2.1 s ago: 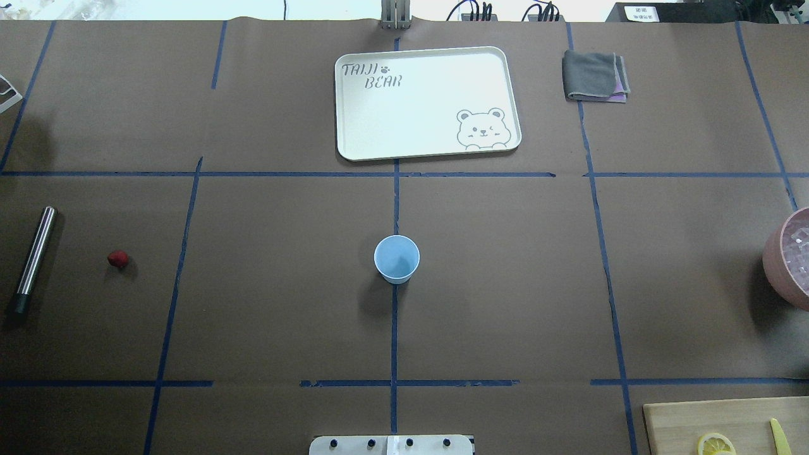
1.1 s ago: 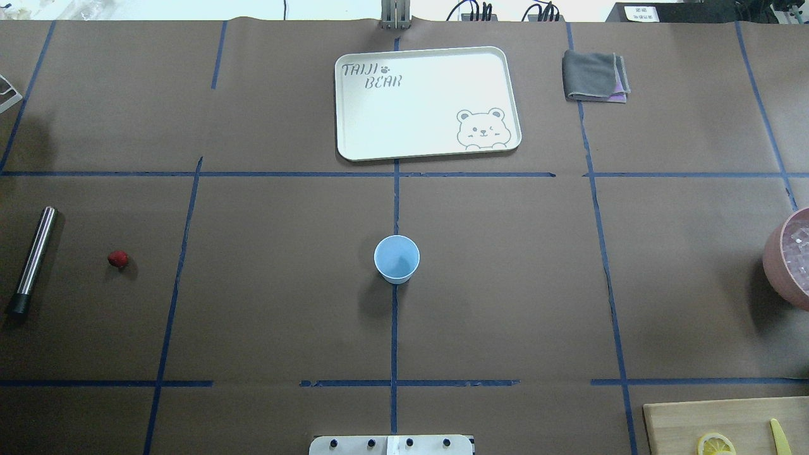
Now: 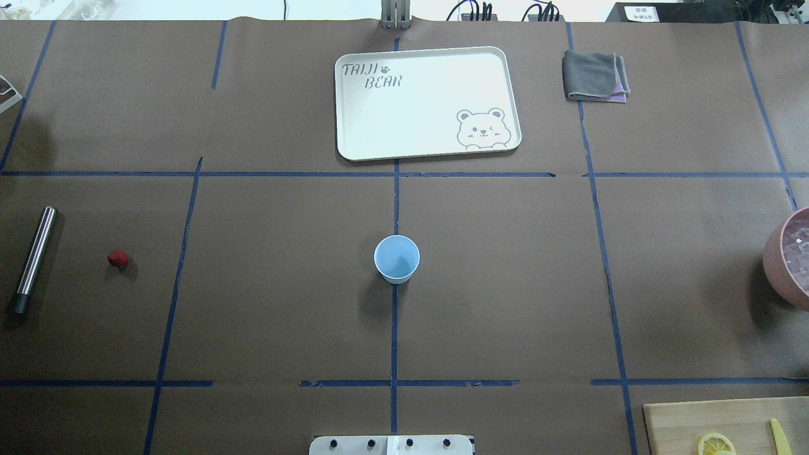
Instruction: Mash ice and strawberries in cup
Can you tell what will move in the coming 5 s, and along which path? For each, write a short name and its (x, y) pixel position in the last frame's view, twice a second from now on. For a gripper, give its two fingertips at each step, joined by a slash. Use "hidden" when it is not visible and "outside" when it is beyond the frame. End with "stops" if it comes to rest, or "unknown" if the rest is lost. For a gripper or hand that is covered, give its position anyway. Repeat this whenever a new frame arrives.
robot's right gripper: outside outside outside outside outside outside outside outside outside outside (727, 218)/(738, 221)

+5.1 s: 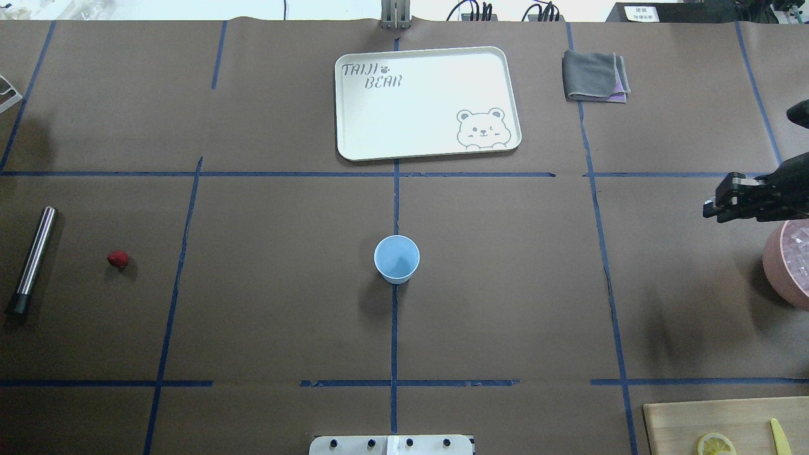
clear ice cube: (709, 209) (590, 213) (461, 252) (395, 268) (389, 267) stops
robot's right gripper: (708, 214)/(720, 218) (568, 218)/(579, 224) (446, 258)/(458, 264) (398, 275)/(410, 281) (389, 268)/(400, 274) (384, 264)/(408, 276) (438, 224)/(473, 244) (573, 207)/(612, 223) (686, 219)/(728, 224) (776, 233)/outside outside

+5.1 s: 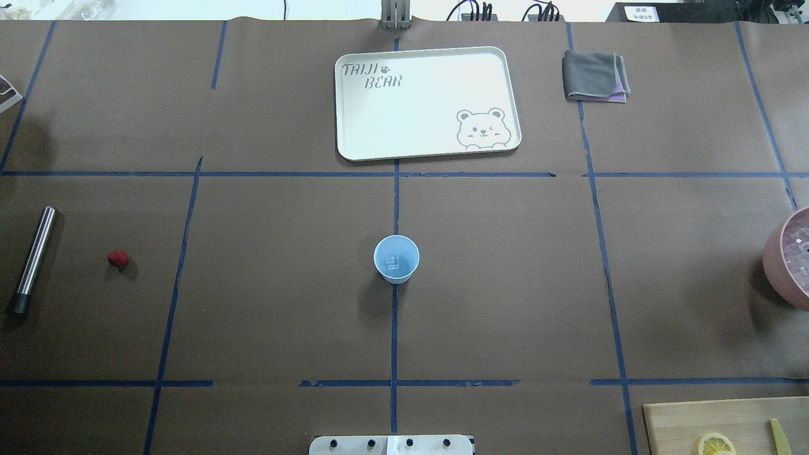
robot's right gripper: outside outside outside outside outside outside outside outside outside outside (717, 222)/(730, 220)

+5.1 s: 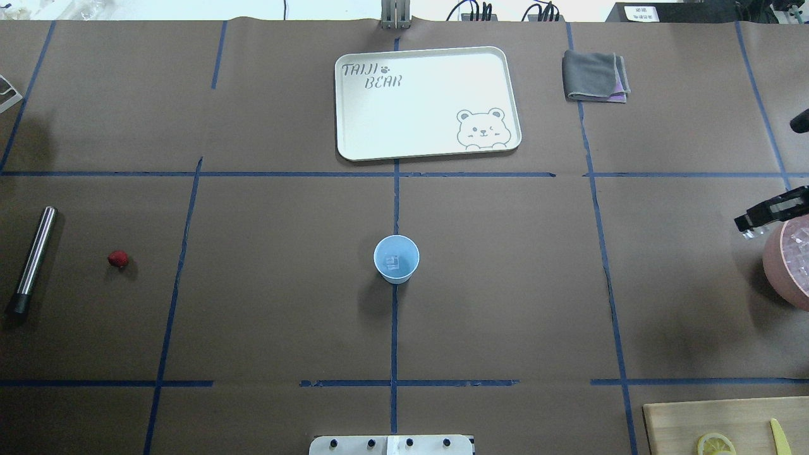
clear ice cube: (753, 230) (561, 235) (445, 240) (428, 247) (411, 253) (398, 258) stops
robot's right gripper: (697, 220)/(711, 218) (549, 229)/(564, 230) (441, 235)/(456, 238) (394, 240)/(409, 243) (396, 245)/(411, 249) (395, 251)/(413, 256) (424, 247)/(457, 254) (567, 233)/(604, 233) (724, 227)/(764, 221) (806, 245)/outside outside

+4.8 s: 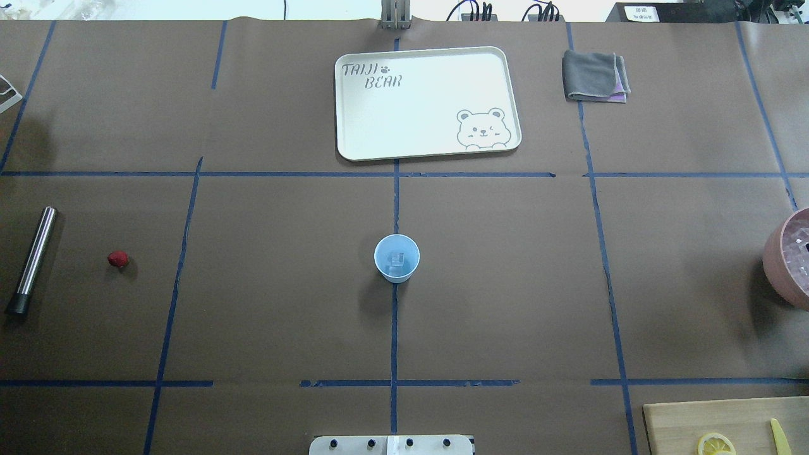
clear ice cube: hidden hidden hidden hidden hidden hidden hidden hidden (738, 222) (589, 222) (421, 251)
robot's right gripper: outside outside outside outside (808, 253)/outside outside outside outside (734, 208)/(748, 212) (539, 228)/(552, 234) (403, 252)/(416, 259)

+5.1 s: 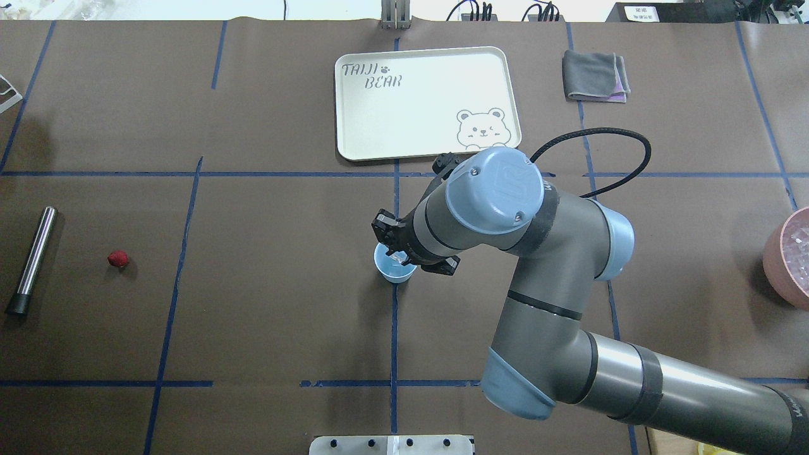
red strawberry: (119, 259) (119, 259) (119, 259) (119, 259) (119, 259) (119, 259) (119, 259) (123, 257) (149, 244) (230, 221) (370, 211)
robot's left gripper: outside outside outside/(6, 211) (29, 228)/(78, 227) (80, 241)/(127, 239) (98, 247)/(142, 247) (106, 251)/(137, 250) (118, 251)/(131, 251) (161, 231)/(174, 230) (267, 195)/(279, 191) (370, 208)/(383, 203)
robot's right gripper: (396, 252)/(409, 260) (391, 250)/(403, 257) (384, 250)/(410, 265) (411, 213)/(458, 242) (490, 199)/(541, 225) (502, 196)/(554, 221) (501, 193)/(552, 218) (495, 188)/(546, 213) (505, 174)/(556, 201) (523, 167)/(574, 193) (530, 171)/(581, 195)

